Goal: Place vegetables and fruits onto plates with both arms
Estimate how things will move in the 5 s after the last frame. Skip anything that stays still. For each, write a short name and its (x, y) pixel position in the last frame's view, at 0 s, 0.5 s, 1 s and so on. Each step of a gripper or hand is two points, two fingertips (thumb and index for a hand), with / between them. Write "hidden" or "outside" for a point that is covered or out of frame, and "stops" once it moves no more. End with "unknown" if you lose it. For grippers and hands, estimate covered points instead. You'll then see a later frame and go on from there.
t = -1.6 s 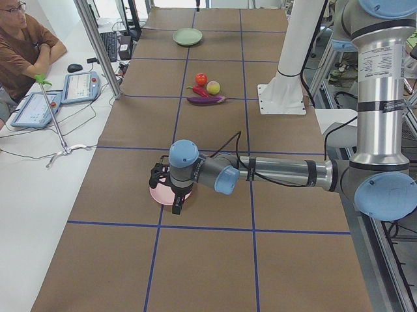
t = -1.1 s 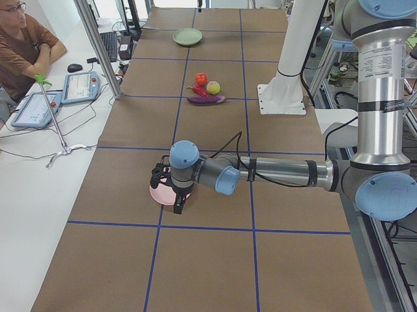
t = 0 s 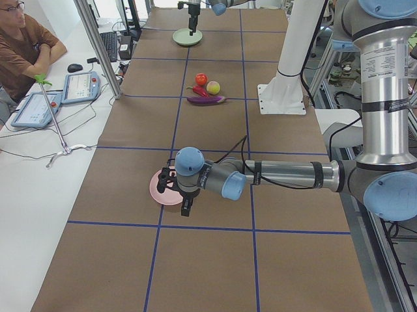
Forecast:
red round fruit: (201, 79) (201, 79) (201, 79) (201, 79) (201, 78) (194, 69) (188, 60) (184, 49) (183, 35) (186, 29) (192, 30)
robot's left gripper: (187, 211)/(192, 190) (187, 211)/(192, 190) (187, 210)/(192, 189) (187, 210)/(192, 189) (187, 210)/(192, 189) (187, 209)/(192, 188) (186, 195)/(189, 174) (186, 160)/(187, 141) (189, 130)/(188, 114) (192, 114)/(193, 101) (197, 107)/(199, 95)
robot's right gripper: (191, 37)/(194, 34) (193, 59)/(198, 56) (198, 71)/(204, 67) (198, 76)/(204, 71) (197, 80)/(203, 75) (197, 80)/(203, 76) (188, 69)/(194, 66) (177, 45)/(182, 42) (178, 32)/(181, 28) (184, 30)/(186, 25) (184, 29)/(186, 23)

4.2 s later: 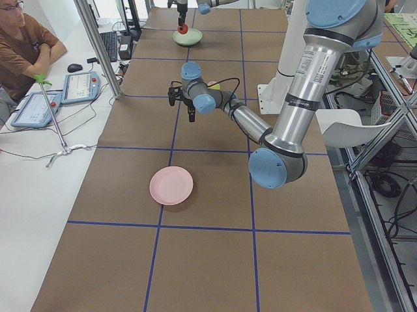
red round fruit: (182, 29) (188, 29) (193, 30) (191, 30) (190, 30) (190, 30) hidden hidden hidden hidden (190, 30)
purple eggplant: hidden hidden (206, 100) (206, 100) (206, 99) (205, 98) (181, 114) (170, 133) (167, 154) (164, 175) (162, 186)
robot's left gripper: (191, 122)/(191, 107) (194, 110)/(194, 97) (201, 107)/(204, 96) (207, 104)/(210, 93) (209, 106)/(212, 96) (211, 102)/(212, 97) (187, 112)/(187, 107) (172, 156)/(173, 149) (168, 184)/(169, 178) (169, 188)/(170, 181) (171, 193)/(173, 181)
robot's right gripper: (181, 31)/(183, 26) (185, 30)/(187, 24) (184, 29)/(185, 23) (184, 30)/(186, 24) (184, 30)/(186, 25) (184, 34)/(186, 29) (187, 49)/(192, 45) (196, 67)/(202, 63) (204, 78)/(210, 73) (205, 79)/(212, 75) (210, 84)/(216, 79)

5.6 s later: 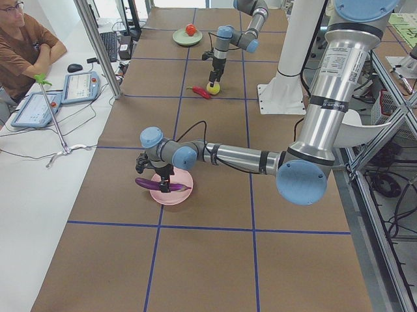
yellow peach: (213, 88) (213, 88) (206, 77) (194, 59) (183, 42) (182, 32) (183, 27) (187, 31) (192, 34) stops
red chili pepper: (200, 92) (200, 92) (200, 92) (200, 92) (200, 92) (200, 92) (198, 92) (191, 91) (185, 99) (181, 126) (178, 145)
robot's left gripper: (169, 192)/(173, 176) (168, 186)/(172, 169) (176, 153)/(178, 139) (187, 118)/(188, 106) (195, 102)/(197, 90) (199, 96)/(202, 86) (200, 95)/(202, 87) (196, 87)/(197, 83) (186, 102)/(187, 98) (182, 133)/(182, 129) (179, 163)/(180, 159)
robot's right gripper: (211, 86)/(217, 82) (210, 88)/(216, 83) (211, 89)/(216, 85) (198, 69)/(204, 67) (179, 43)/(185, 40) (175, 29)/(181, 25) (181, 28)/(185, 23) (186, 31)/(189, 25) (188, 32)/(191, 26) (186, 32)/(189, 26) (184, 31)/(187, 26)

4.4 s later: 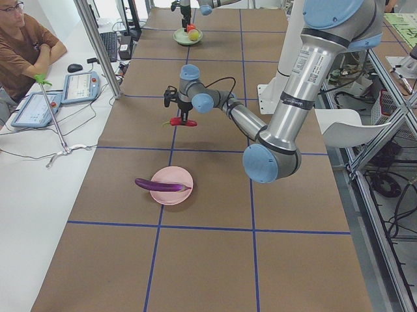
red chili pepper: (182, 122) (178, 141) (175, 160) (172, 176) stops
person's hand: (43, 45)/(49, 47) (43, 45)/(49, 47) (43, 45)/(49, 47) (43, 45)/(49, 47) (43, 45)/(49, 47) (43, 45)/(49, 47) (43, 45)/(49, 47) (43, 41)/(48, 43) (41, 29)/(46, 31) (35, 26)/(40, 25) (27, 23)/(33, 21)
robot's left gripper: (183, 127)/(183, 122) (180, 158)/(180, 154) (174, 179)/(175, 174) (172, 178)/(175, 164) (176, 177)/(180, 161) (172, 192)/(179, 174) (172, 194)/(178, 175) (171, 187)/(175, 169) (170, 187)/(176, 168) (176, 195)/(181, 176) (179, 202)/(183, 181)
robot's right gripper: (186, 32)/(189, 26) (184, 32)/(187, 26) (184, 32)/(187, 26) (185, 30)/(188, 24) (188, 19)/(190, 14) (194, 7)/(195, 2) (201, 5)/(202, 1) (201, 6)/(201, 2) (199, 6)/(200, 2) stops

